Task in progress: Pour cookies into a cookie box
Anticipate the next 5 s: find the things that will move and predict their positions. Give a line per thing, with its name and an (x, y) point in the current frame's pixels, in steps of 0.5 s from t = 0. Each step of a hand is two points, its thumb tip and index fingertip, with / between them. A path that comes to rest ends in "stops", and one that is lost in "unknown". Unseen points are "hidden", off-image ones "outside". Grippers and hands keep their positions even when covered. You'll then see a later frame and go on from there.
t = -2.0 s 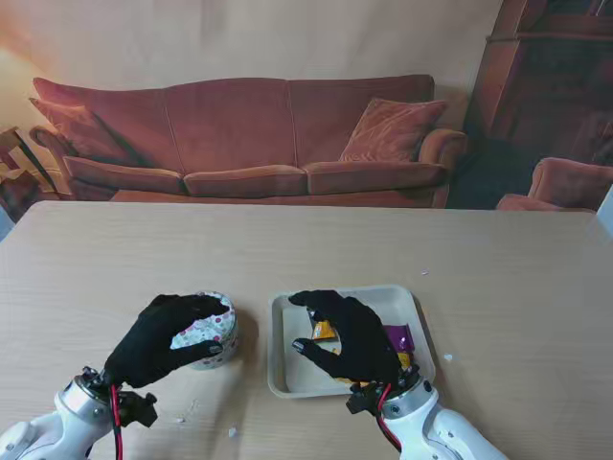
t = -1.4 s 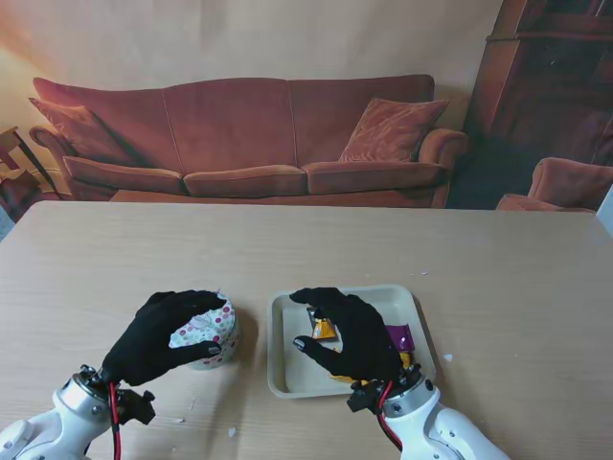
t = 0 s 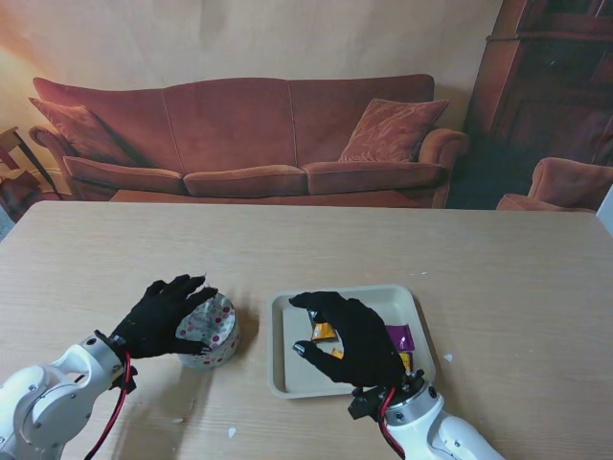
round polka-dot lid: (202, 321) (202, 321) (202, 321) (202, 321) (202, 321) (202, 321) (200, 317) (187, 304) (138, 289) (112, 294) (120, 308)
left black-gloved robot hand: (209, 350)/(216, 290) (219, 357)/(227, 302) (224, 355)/(232, 300) (226, 354)/(235, 297) (225, 356)/(235, 297) (225, 356)/(235, 296) (225, 352)/(232, 291) (213, 337)/(218, 277) (167, 319)/(166, 260) (142, 317)/(136, 267) (150, 325)/(138, 285)
right black-gloved robot hand: (295, 347)/(290, 301) (294, 348)/(289, 305) (293, 351)/(288, 307) (292, 353)/(287, 309) (291, 353)/(287, 310) (291, 353)/(287, 312) (291, 353)/(286, 314) (291, 353)/(287, 313) (291, 353)/(287, 312) (290, 353)/(286, 314) (289, 355)/(285, 317)

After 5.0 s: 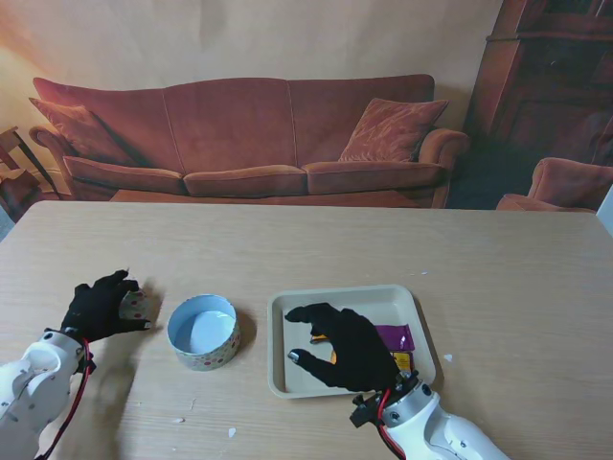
round polka-dot lid: (120, 308) (130, 313) (133, 316) stops
left black-gloved robot hand: (150, 325)/(138, 285) (158, 325)/(146, 291) (158, 321)/(149, 290) (157, 313)/(150, 283) (158, 308)/(153, 267) (198, 349)/(202, 298) (215, 363)/(221, 308) (213, 367)/(220, 311) (214, 366)/(222, 311) (212, 365)/(219, 312) (209, 358)/(214, 313)
right black-gloved robot hand: (289, 355)/(285, 317) (289, 356)/(285, 319) (288, 357)/(284, 320) (288, 357)/(284, 319) (343, 311)/(355, 286) (388, 289)/(404, 278) (406, 331)/(420, 312) (405, 330)/(420, 311) (406, 325)/(421, 310) (405, 327)/(418, 304) (401, 328)/(414, 302)

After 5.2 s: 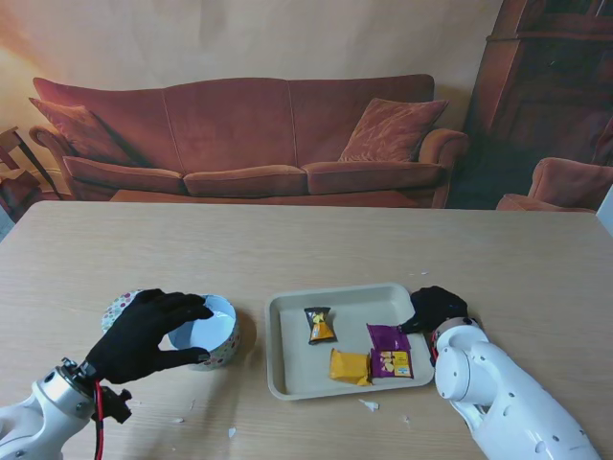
light grey rectangular tray: (348, 340) (348, 349) (345, 351) (342, 353) (340, 342) (337, 326) (330, 305) (313, 285) (297, 283) (289, 276) (274, 266)
black and orange cookie packet: (320, 325) (322, 335) (319, 338) (315, 340) (304, 335) (284, 329) (268, 311) (250, 291) (234, 293) (228, 286) (215, 277)
yellow cookie packet: (350, 367) (361, 374) (356, 378) (349, 381) (331, 375) (299, 364) (278, 344) (259, 324) (246, 326) (239, 318) (225, 308)
purple and yellow cookie packet: (392, 363) (399, 362) (397, 363) (394, 367) (377, 364) (344, 359) (322, 342) (305, 322) (293, 320) (284, 314) (268, 303)
plain purple cookie packet: (388, 337) (393, 335) (390, 333) (388, 334) (388, 328) (384, 319) (376, 304) (361, 287) (348, 286) (337, 285) (313, 289)
left black-gloved robot hand: (208, 356)/(212, 313) (205, 354)/(209, 315) (202, 351)/(206, 313) (200, 347)/(204, 311) (198, 344)/(202, 310) (197, 343)/(200, 309) (193, 340)/(195, 306) (188, 337)/(189, 302) (185, 335)/(186, 301) (183, 335)/(185, 300) (179, 332)/(180, 298)
right black-gloved robot hand: (399, 328)/(413, 301) (400, 322)/(411, 296) (401, 319)/(410, 295) (400, 321)/(411, 297) (400, 315)/(414, 291) (398, 305)/(415, 281) (393, 290)/(412, 266) (378, 272)/(400, 249) (360, 266)/(385, 244) (351, 259)/(375, 240) (333, 242)/(356, 230)

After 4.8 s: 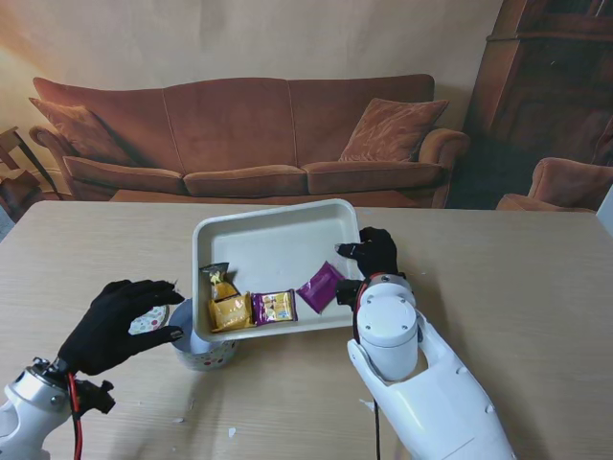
light grey rectangular tray: (280, 270) (264, 259) (260, 255) (259, 249) (253, 244) (247, 236) (245, 240) (243, 238) (239, 233) (238, 228) (236, 228)
black and orange cookie packet: (219, 283) (207, 268) (203, 264) (208, 264) (206, 266) (203, 260) (202, 271) stops
yellow cookie packet: (231, 313) (216, 299) (213, 294) (217, 290) (219, 289) (217, 283) (218, 291) (217, 291) (211, 292) (210, 288) (210, 295)
purple and yellow cookie packet: (274, 308) (258, 295) (254, 291) (253, 286) (251, 282) (248, 274) (248, 278) (246, 277) (240, 275) (238, 272) (237, 271)
plain purple cookie packet: (322, 287) (298, 293) (293, 288) (284, 284) (275, 278) (271, 271) (268, 275) (265, 273) (251, 274) (247, 271) (240, 276)
left black-gloved robot hand: (181, 333)/(183, 299) (175, 330)/(176, 296) (172, 328)/(173, 294) (171, 328)/(172, 293) (171, 326)/(171, 292) (170, 325)/(170, 291) stops
right black-gloved robot hand: (338, 249)/(361, 233) (325, 230)/(348, 225) (320, 225)/(342, 218) (313, 222)/(333, 209) (305, 211)/(324, 195) (299, 199)/(317, 183) (293, 199)/(309, 181) (289, 195)/(304, 175) (286, 189)/(301, 169) (285, 185)/(300, 165) (281, 183)/(295, 163)

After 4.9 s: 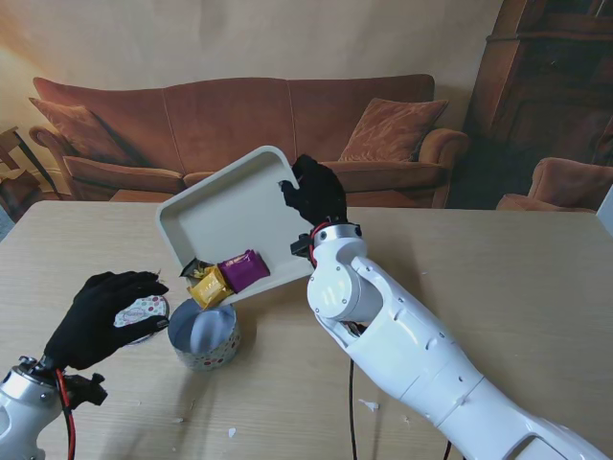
light grey rectangular tray: (237, 228) (234, 227) (233, 227) (230, 227) (227, 228) (233, 219) (292, 250) (345, 289) (355, 318) (356, 325) (358, 328)
black and orange cookie packet: (200, 271) (202, 282) (203, 289) (197, 305) (192, 315) stops
yellow cookie packet: (211, 288) (204, 326) (202, 340) stops
purple and yellow cookie packet: (238, 271) (234, 273) (232, 278) (224, 305) (216, 325) stops
plain purple cookie packet: (245, 270) (214, 309) (208, 328) stops
right black-gloved robot hand: (282, 183)/(296, 163) (279, 182)/(292, 161) (277, 180)/(290, 160) (273, 181)/(285, 162) (270, 183)/(281, 165) (278, 174)/(289, 155) (348, 207)/(368, 186) (399, 255)/(420, 238) (412, 293)/(431, 275) (410, 300)/(428, 284) (406, 300)/(430, 286)

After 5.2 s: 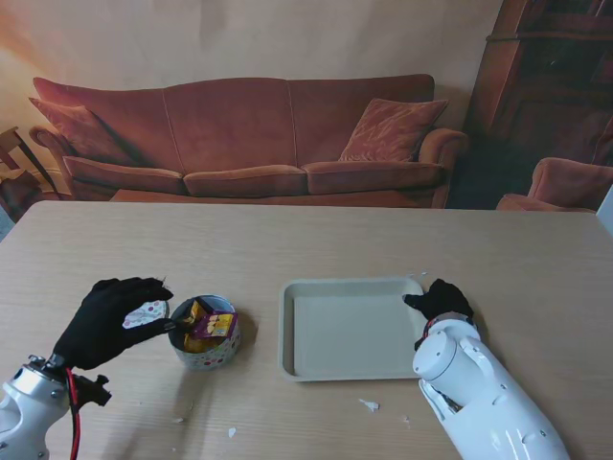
round polka-dot lid: (135, 317) (135, 317) (135, 317) (135, 317) (135, 317) (135, 317) (135, 318) (134, 318) (134, 317) (136, 319) (125, 330)
left black-gloved robot hand: (174, 325)/(172, 295) (171, 324)/(170, 294) (170, 324)/(169, 289) (167, 324)/(167, 286) (163, 324)/(164, 286) (159, 325)/(160, 285) (157, 330)/(160, 288) (156, 334)/(161, 289) (155, 332)/(158, 286) (154, 329)/(152, 283) (137, 333)/(141, 291)
right black-gloved robot hand: (404, 298)/(431, 286) (397, 285)/(426, 265) (363, 285)/(384, 257) (345, 290)/(363, 259) (337, 297)/(353, 268) (328, 305)/(343, 276) (324, 308)/(337, 281) (323, 310)/(335, 283) (320, 312)/(332, 285) (317, 316)/(327, 289) (317, 314)/(326, 289)

